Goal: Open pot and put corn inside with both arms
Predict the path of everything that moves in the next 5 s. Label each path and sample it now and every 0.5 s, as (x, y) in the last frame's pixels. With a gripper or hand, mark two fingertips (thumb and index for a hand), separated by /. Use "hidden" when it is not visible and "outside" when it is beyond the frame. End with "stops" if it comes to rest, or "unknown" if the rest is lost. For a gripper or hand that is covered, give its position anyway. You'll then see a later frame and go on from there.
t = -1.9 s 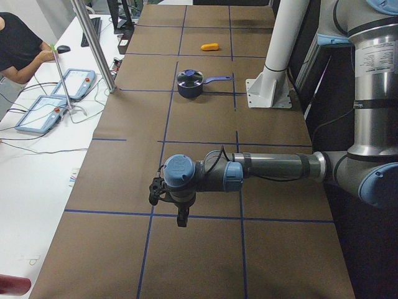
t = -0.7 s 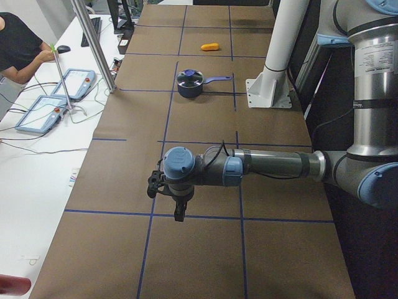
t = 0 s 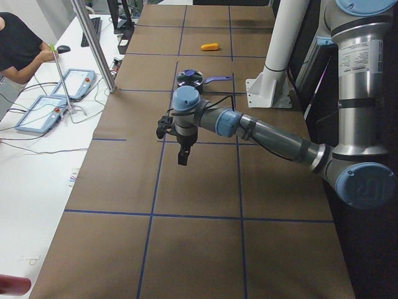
hand on the left: (53, 51)/(57, 55) (53, 51)/(57, 55) (49, 49)/(53, 52) (36, 41)/(40, 43) (24, 33)/(28, 33) outside outside outside outside outside outside
robot's left gripper: (184, 165)/(190, 147) (191, 122)/(194, 107) (202, 90)/(203, 78) (196, 76)/(196, 66) (195, 73)/(195, 63) (193, 74)/(193, 65) (192, 76)/(192, 67) (190, 79)/(190, 69) (191, 79)/(191, 71) (191, 75)/(191, 68) (192, 75)/(191, 68)

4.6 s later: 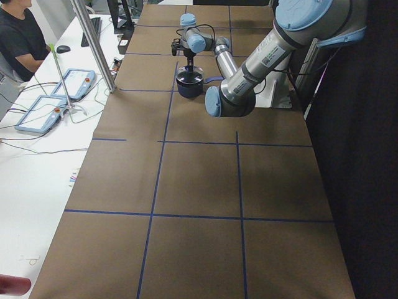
glass lid with blue knob: (190, 73) (190, 86) (190, 99) (190, 108) (191, 112) (192, 116) (193, 120) stops
robot's left gripper: (192, 73)/(191, 67) (191, 77)/(191, 70) (190, 96)/(191, 89) (191, 112)/(191, 104) (192, 115)/(192, 107) (194, 118)/(194, 111) (194, 120)/(194, 112) (194, 119)/(194, 107) (194, 115)/(193, 103) (192, 113)/(191, 101) (190, 113)/(190, 100)
robot's right gripper: (196, 3)/outside (196, 3)/(197, 0) (195, 3)/(196, 0) (192, 11)/(193, 8) (191, 23)/(193, 20) (191, 31)/(193, 28) (192, 35)/(195, 31) (194, 38)/(196, 34) (198, 45)/(200, 40) (205, 47)/(207, 41) (209, 49)/(211, 43)

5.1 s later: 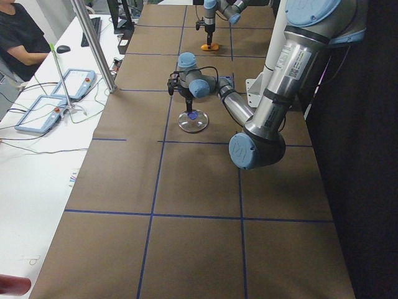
yellow corn cob: (210, 47) (210, 47) (208, 46) (202, 46) (196, 46) (188, 55) (189, 66) (190, 74) (191, 80) (191, 84) (191, 84)
robot's left gripper: (190, 112)/(189, 100) (188, 111)/(188, 98) (188, 107)/(187, 94) (183, 117)/(185, 103) (175, 134)/(179, 119) (172, 152)/(179, 136) (172, 159)/(179, 143) (172, 160)/(179, 144) (172, 160)/(179, 144) (172, 161)/(179, 144) (171, 165)/(177, 148)
robot's right gripper: (210, 49)/(211, 43) (211, 49)/(212, 46) (210, 48)/(211, 46) (205, 46)/(205, 43) (194, 48)/(195, 45) (187, 60)/(189, 57) (189, 71)/(190, 68) (190, 76)/(191, 72) (187, 79)/(191, 72) (186, 78)/(190, 71) (183, 64)/(187, 58)

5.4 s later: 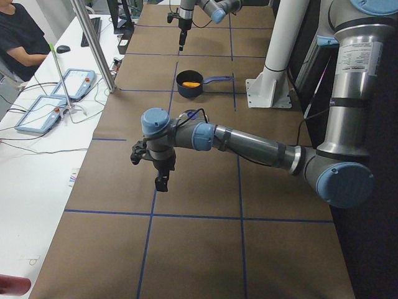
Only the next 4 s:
robot's left gripper: (166, 191)/(172, 172) (177, 211)/(181, 189) (184, 221)/(186, 198) (186, 224)/(188, 201) (186, 223)/(188, 200) (186, 223)/(188, 200) (188, 225)/(189, 202) stops
robot's right gripper: (180, 50)/(183, 44) (177, 34)/(178, 28) (180, 25)/(179, 19) (185, 15)/(183, 10) (195, 9)/(194, 5) (199, 7)/(198, 3) stops

